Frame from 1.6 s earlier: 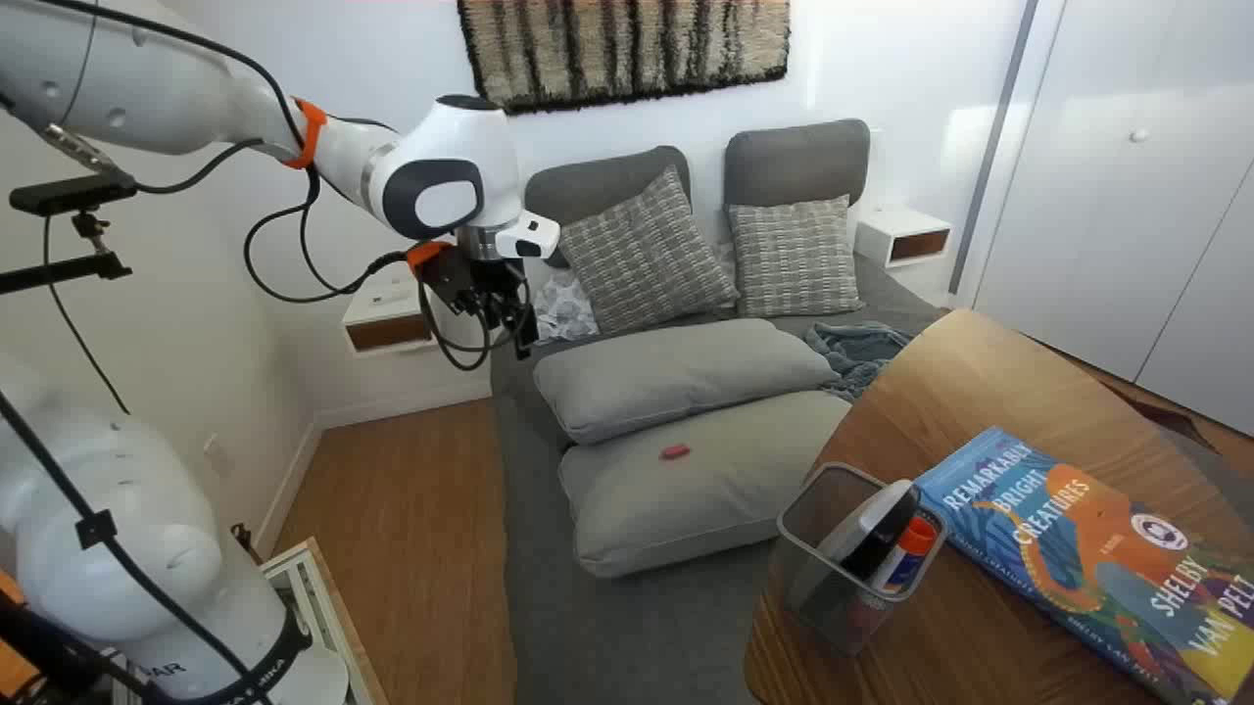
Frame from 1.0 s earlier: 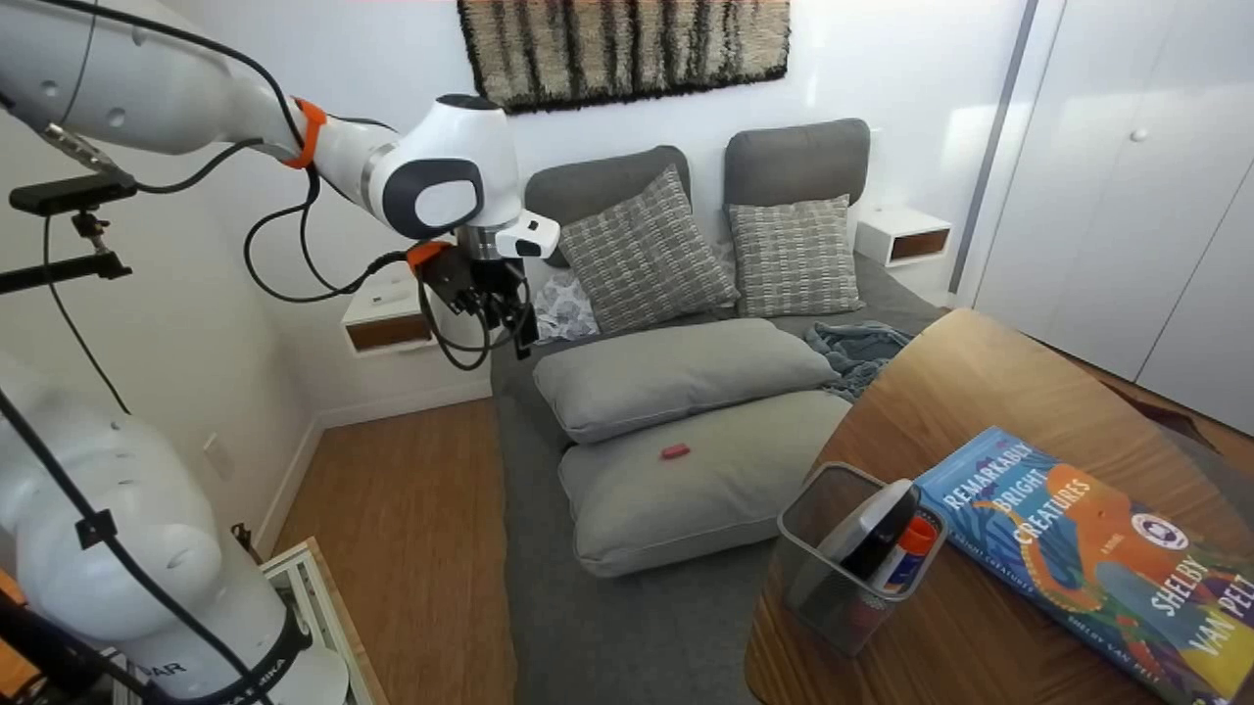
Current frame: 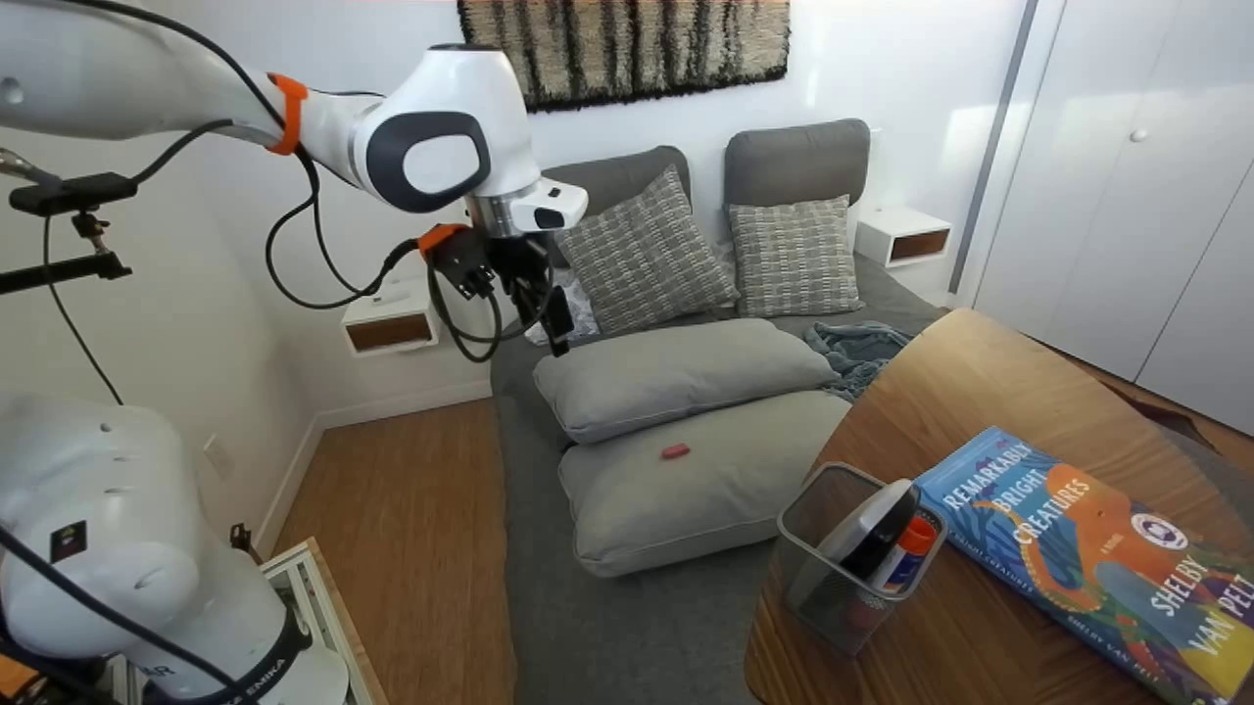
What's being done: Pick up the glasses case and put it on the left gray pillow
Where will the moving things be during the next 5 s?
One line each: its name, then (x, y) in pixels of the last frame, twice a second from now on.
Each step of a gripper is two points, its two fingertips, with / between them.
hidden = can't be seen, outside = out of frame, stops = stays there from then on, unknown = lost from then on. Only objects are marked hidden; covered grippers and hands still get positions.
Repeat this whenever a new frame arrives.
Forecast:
gripper: (562, 353)/(534, 327) (575, 360)/(545, 338) (588, 387)/(554, 356) (589, 385)/(555, 355) (686, 402)/(628, 377) (817, 435)/(728, 393) (904, 507)/(800, 427) (922, 546)/(800, 461) (940, 545)/(815, 459) (954, 558)/(837, 471) (928, 563)/(849, 498)

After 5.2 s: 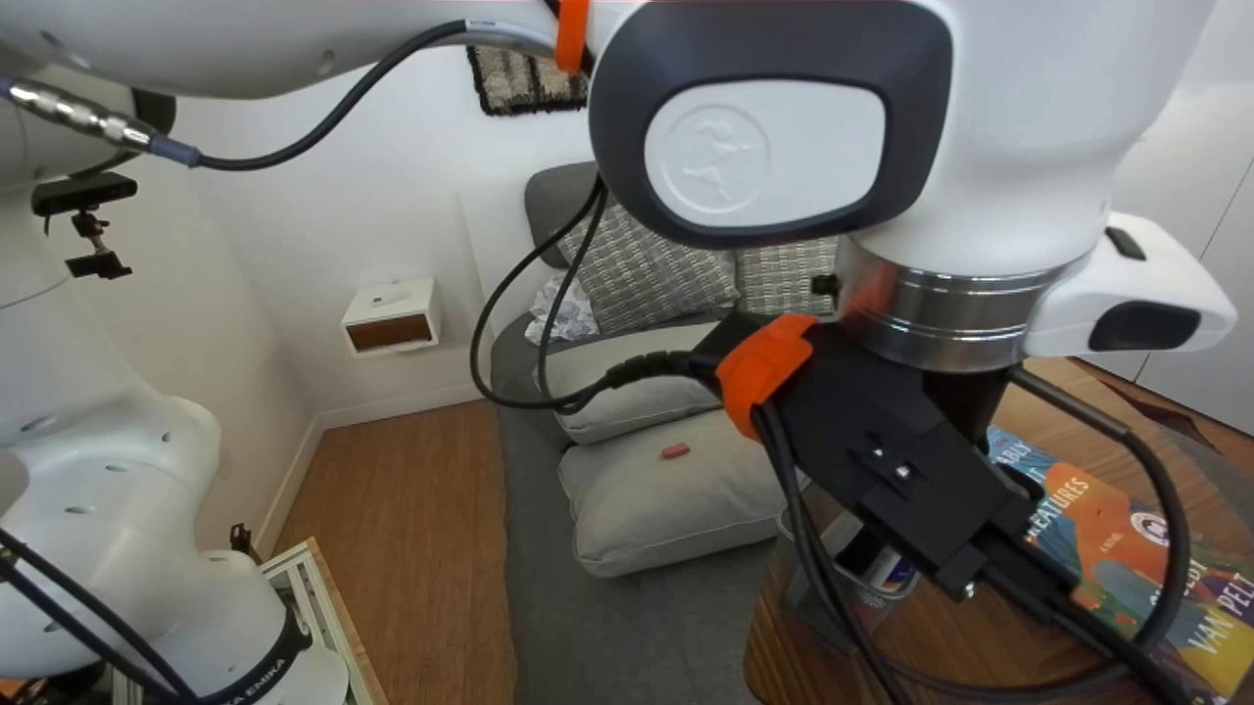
black and white glasses case: (852, 550) (849, 537) (873, 465) (857, 344) (816, 232) (783, 229) (749, 226) (722, 225) (695, 224) (669, 226) (634, 255)
gripper: (906, 546)/(851, 500) (890, 522)/(851, 490) (938, 458)/(889, 430) (923, 314)/(870, 296) (852, 193)/(810, 181) (843, 199)/(803, 186) (787, 200)/(755, 191) (729, 207)/(704, 201) (691, 199)/(668, 194) (693, 205)/(670, 200) (654, 244)/(637, 236)

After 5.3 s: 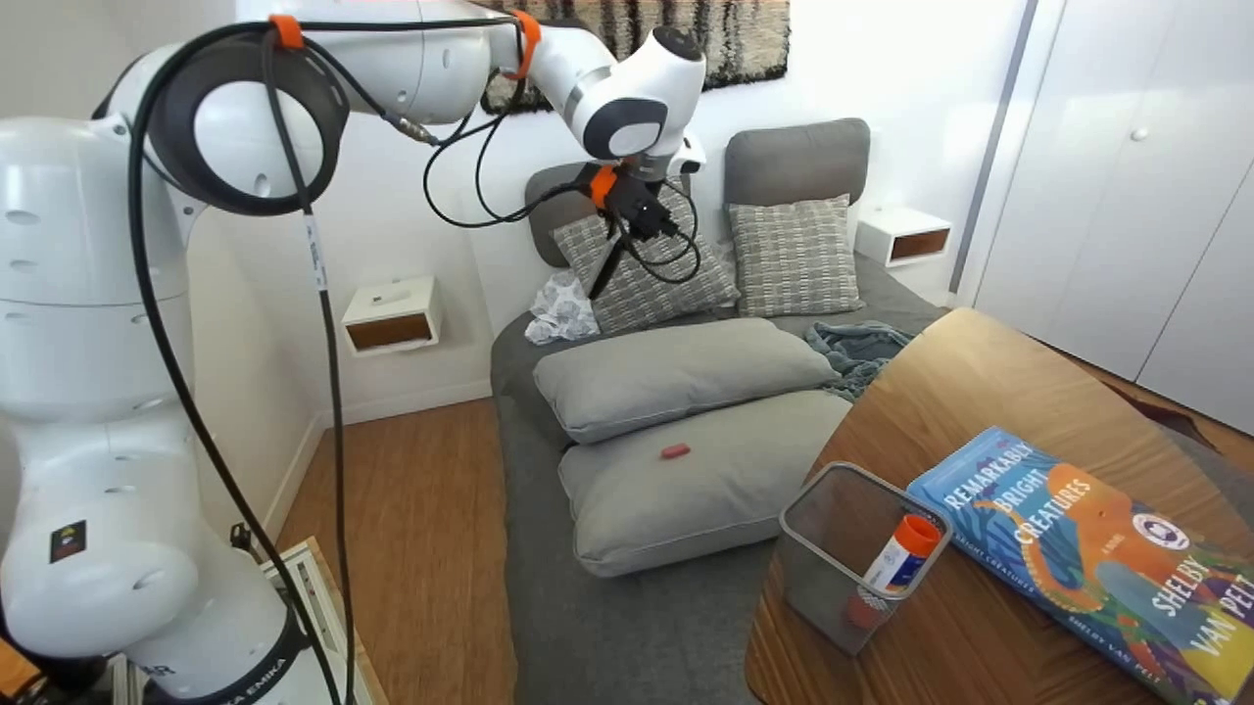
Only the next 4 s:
black and white glasses case: (607, 262) (604, 268) (602, 300) (614, 324) (621, 333) (619, 336) (616, 341) (615, 350) (615, 352)
gripper: (629, 250)/(614, 241) (623, 265)/(612, 253) (627, 311)/(619, 298) (631, 329)/(623, 316) (629, 336)/(621, 323) (631, 333)/(624, 320) (627, 337)/(622, 324) (629, 353)/(626, 340) (647, 384)/(641, 352)

